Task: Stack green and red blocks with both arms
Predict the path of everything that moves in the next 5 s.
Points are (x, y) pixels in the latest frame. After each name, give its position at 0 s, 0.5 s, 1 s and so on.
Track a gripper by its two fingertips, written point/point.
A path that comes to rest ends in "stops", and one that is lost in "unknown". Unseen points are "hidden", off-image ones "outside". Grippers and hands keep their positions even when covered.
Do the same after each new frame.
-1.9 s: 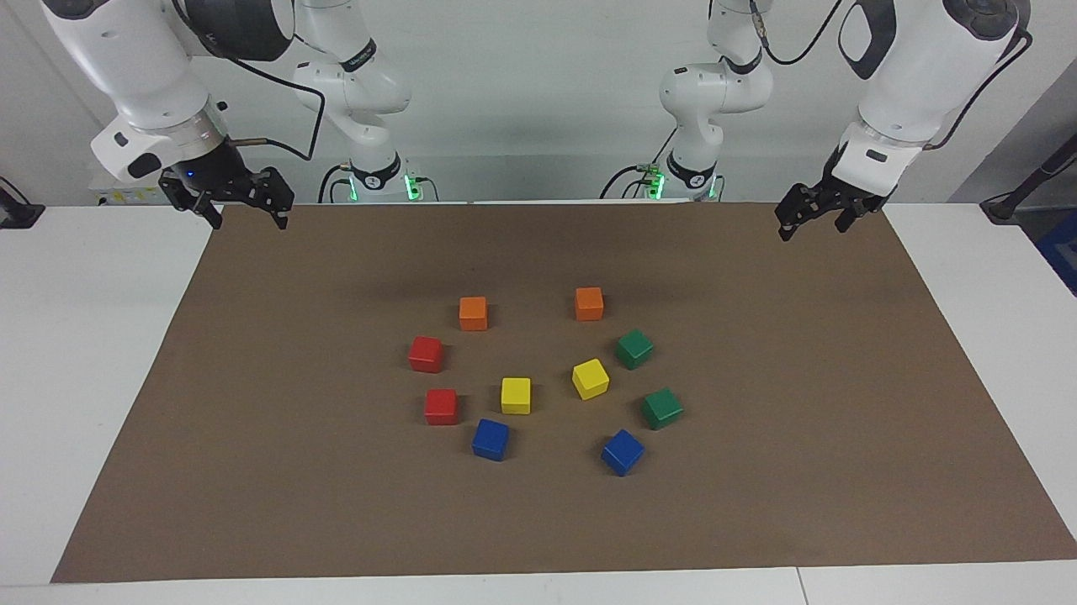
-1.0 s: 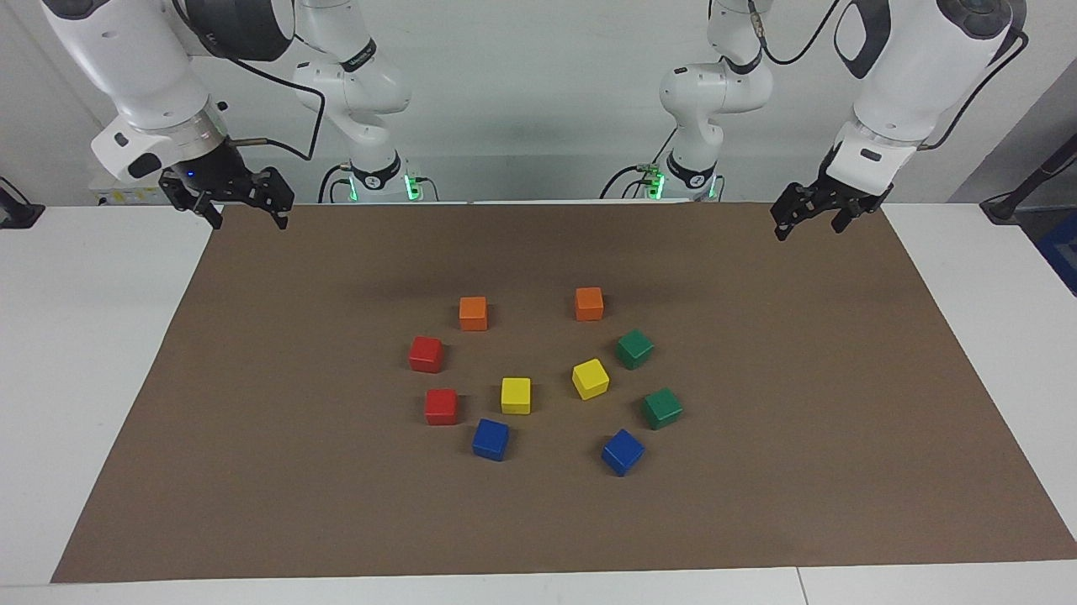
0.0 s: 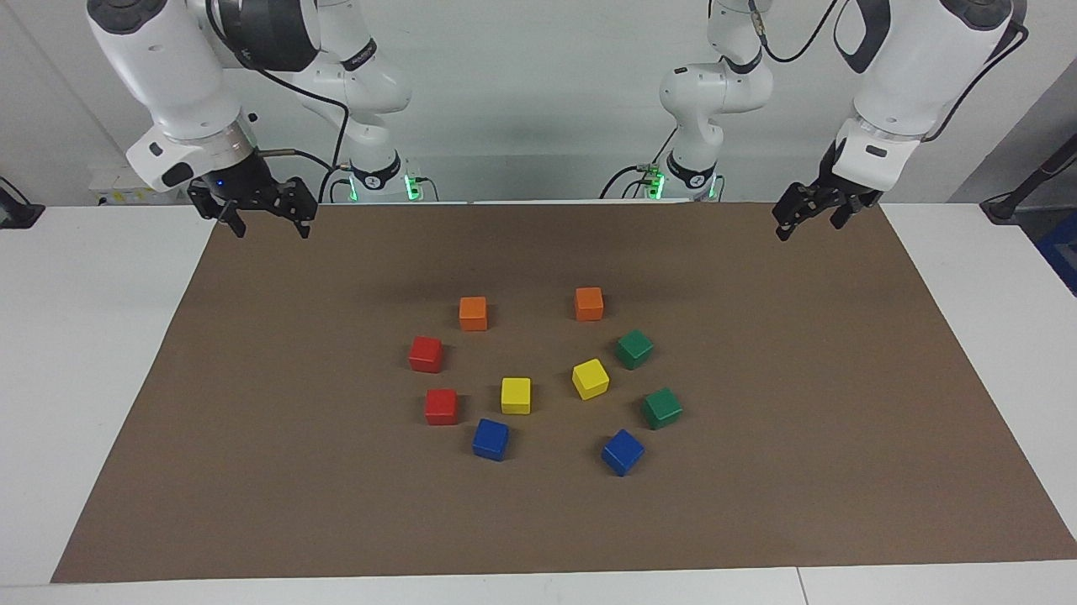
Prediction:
green block: (634, 350) (634, 350) (634, 350) (634, 350) (634, 350) (634, 350) (634, 350) (634, 350) (633, 350) (666, 339) (743, 341)
robot's left gripper: (787, 235)/(837, 223) (736, 287)/(781, 270) (671, 342)/(713, 323) (637, 363)/(674, 341) (632, 368)/(667, 345) (626, 364)/(662, 342) (625, 363)/(660, 342) (619, 362)/(655, 342) (623, 359)/(646, 346) (650, 349)/(672, 340) (738, 347)/(764, 343)
robot's right gripper: (243, 232)/(302, 233) (298, 265)/(355, 266) (347, 310)/(400, 311) (377, 332)/(428, 334) (394, 348)/(444, 350) stops

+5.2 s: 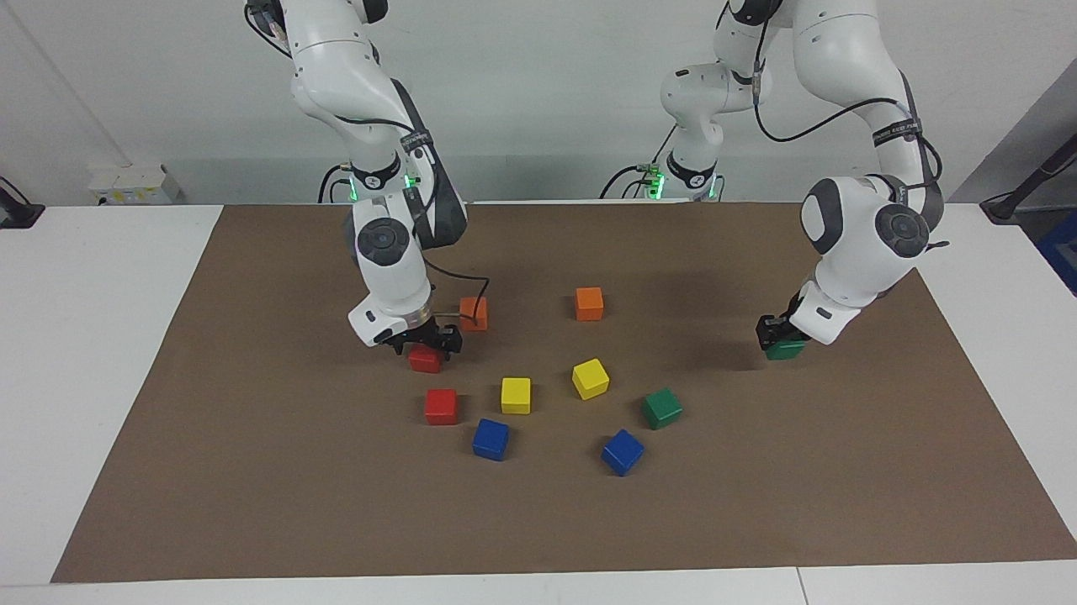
red block: (426, 355) (419, 355) (369, 359) (319, 363) (299, 361) stops
robot's left gripper: (767, 346)/(793, 343) (781, 355)/(806, 354) (779, 359)/(803, 357) (784, 360)/(808, 358) (783, 361)/(806, 358) (781, 361)/(805, 358) (774, 361)/(815, 356) (785, 367)/(828, 361) (722, 385)/(762, 370) (656, 408)/(696, 388) (655, 417)/(696, 397)
robot's right gripper: (402, 352)/(446, 358) (411, 355)/(437, 358) (358, 364)/(387, 363) (282, 369)/(312, 366) (288, 361)/(316, 359) (285, 356)/(312, 354) (276, 354)/(303, 354) (277, 356)/(304, 355) (278, 360)/(305, 359) (277, 361)/(307, 360) (262, 357)/(310, 355)

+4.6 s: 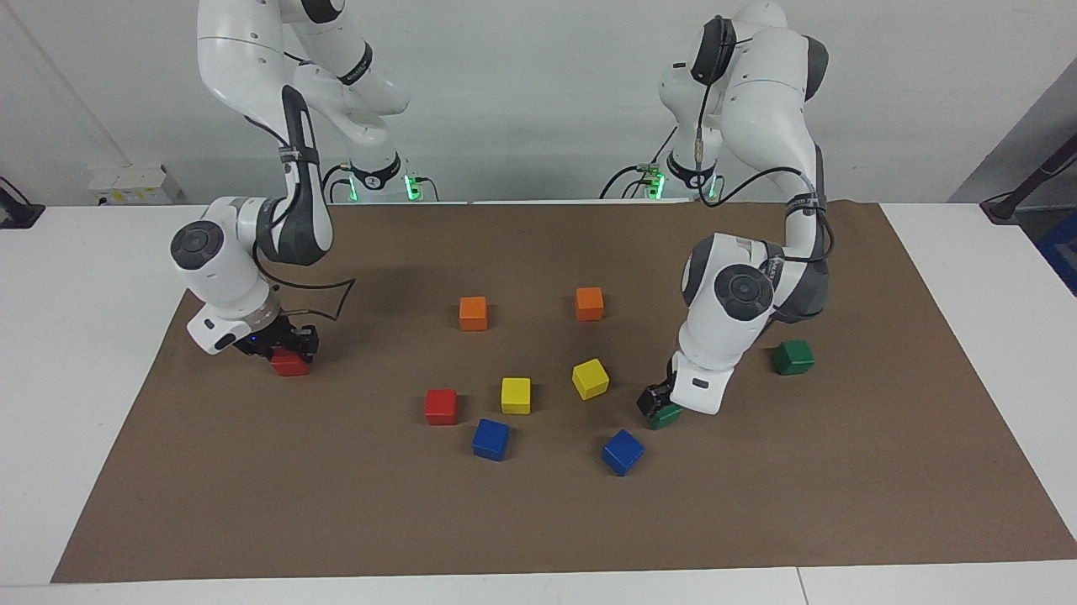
green block: (661, 408) (661, 408) (661, 408) (661, 408) (663, 407) (682, 397) (755, 360) (807, 344) (827, 346) (821, 347) (814, 347)
robot's left gripper: (655, 413)/(695, 393) (654, 417)/(694, 397) (646, 416)/(686, 397) (644, 417)/(684, 399) (651, 416)/(674, 405) (668, 404)/(692, 393) (743, 355)/(772, 350) (797, 346)/(825, 344) (809, 349)/(835, 345) (797, 350)/(823, 348) (799, 349)/(826, 348)
robot's right gripper: (275, 360)/(308, 359) (257, 356)/(307, 354) (300, 348)/(355, 348) (350, 376)/(404, 378) (382, 398)/(436, 402) (406, 409)/(458, 413) (406, 417)/(456, 421) (409, 410)/(458, 414) stops

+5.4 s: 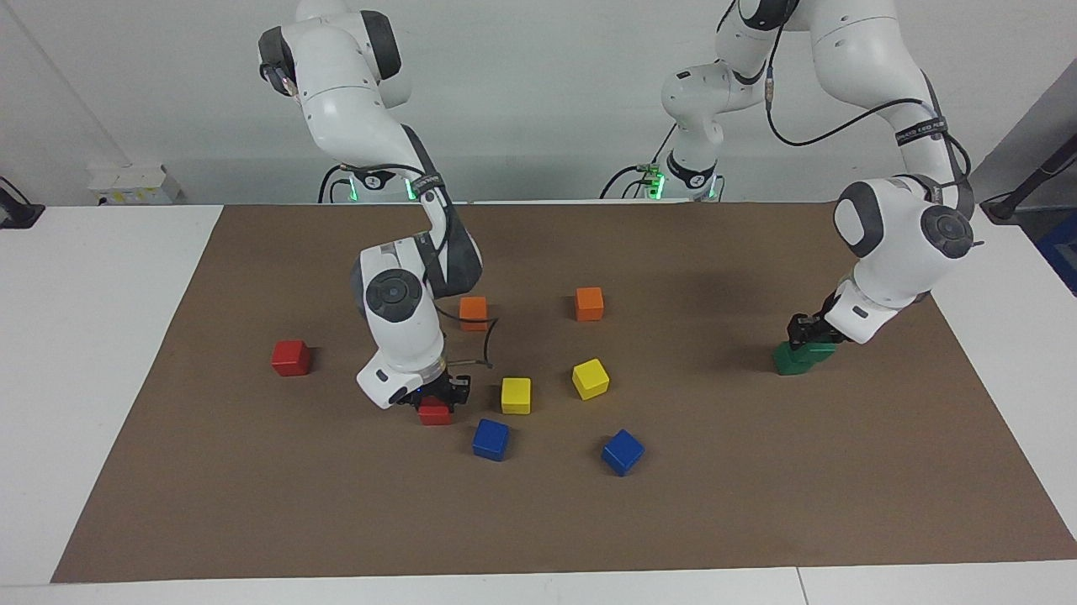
red block: (434, 407) (417, 406) (335, 397) (307, 350) (272, 334) (265, 336) (267, 344) (272, 347) (281, 345) stops
robot's left gripper: (798, 346)/(824, 345) (794, 344)/(820, 343) (792, 344)/(818, 344) (792, 345)/(817, 344) (791, 345)/(819, 344) (787, 344)/(831, 341) (801, 323)/(848, 320) (813, 258)/(865, 255) (801, 254)/(855, 253) (787, 253)/(841, 254) (783, 251)/(837, 252)
robot's right gripper: (420, 409)/(450, 409) (407, 405)/(436, 406) (320, 397)/(353, 396) (293, 352)/(324, 350) (251, 334)/(282, 332) (254, 337)/(285, 335) (258, 348)/(288, 345) (261, 351)/(291, 349) stops

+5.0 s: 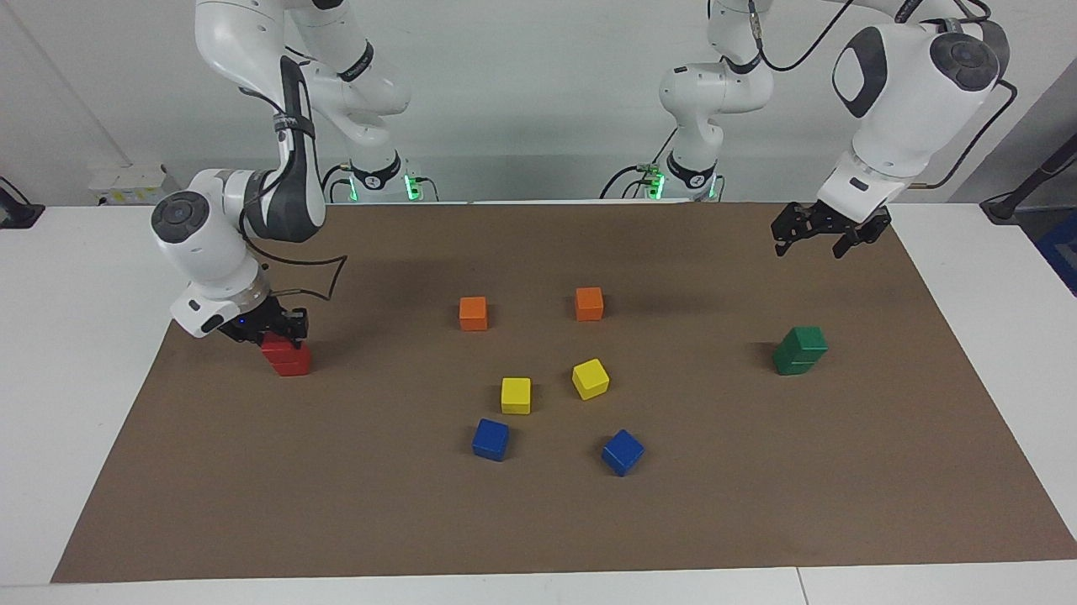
robot's left gripper: (783, 251)/(837, 252) (772, 250)/(826, 252) (772, 253)/(827, 255) (769, 253)/(824, 256) (769, 254)/(824, 257) (768, 254)/(823, 257) (768, 256)/(823, 259) (762, 255)/(818, 259) (760, 255)/(815, 258) (761, 255)/(817, 258) (773, 255)/(829, 258)
robot's right gripper: (268, 347)/(297, 346) (268, 347)/(297, 346) (268, 347)/(296, 346) (267, 348)/(296, 347) (268, 348)/(297, 347) (268, 347)/(297, 347) (267, 347)/(298, 346) (261, 346)/(302, 345) (257, 346)/(304, 345) (250, 341)/(304, 341) (225, 259)/(286, 259)

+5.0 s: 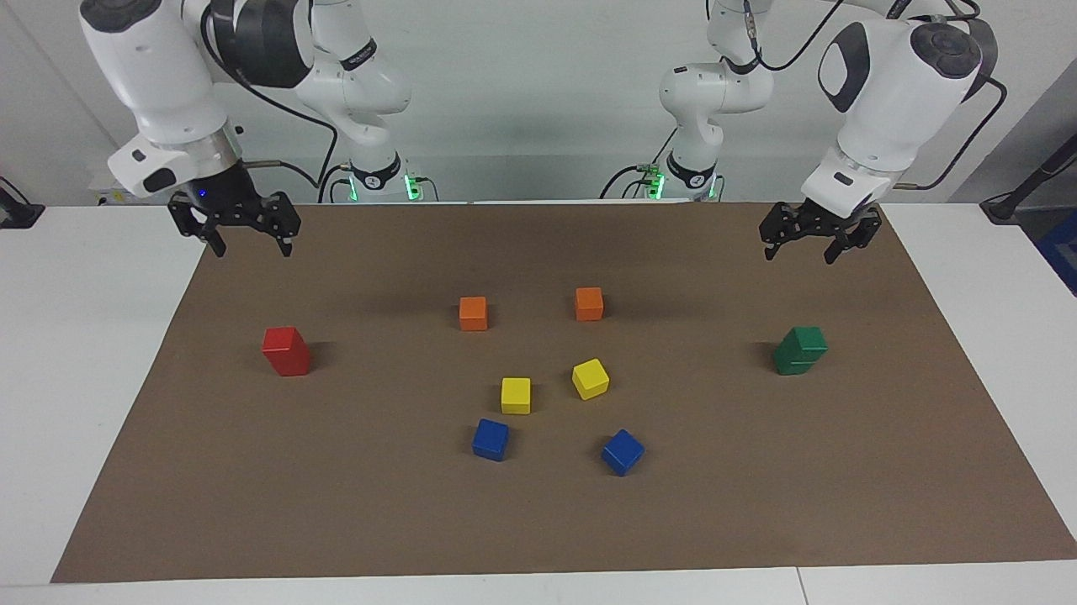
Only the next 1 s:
robot's right gripper: (224, 252)/(285, 252) (230, 223)/(293, 221) (230, 227)/(291, 226)

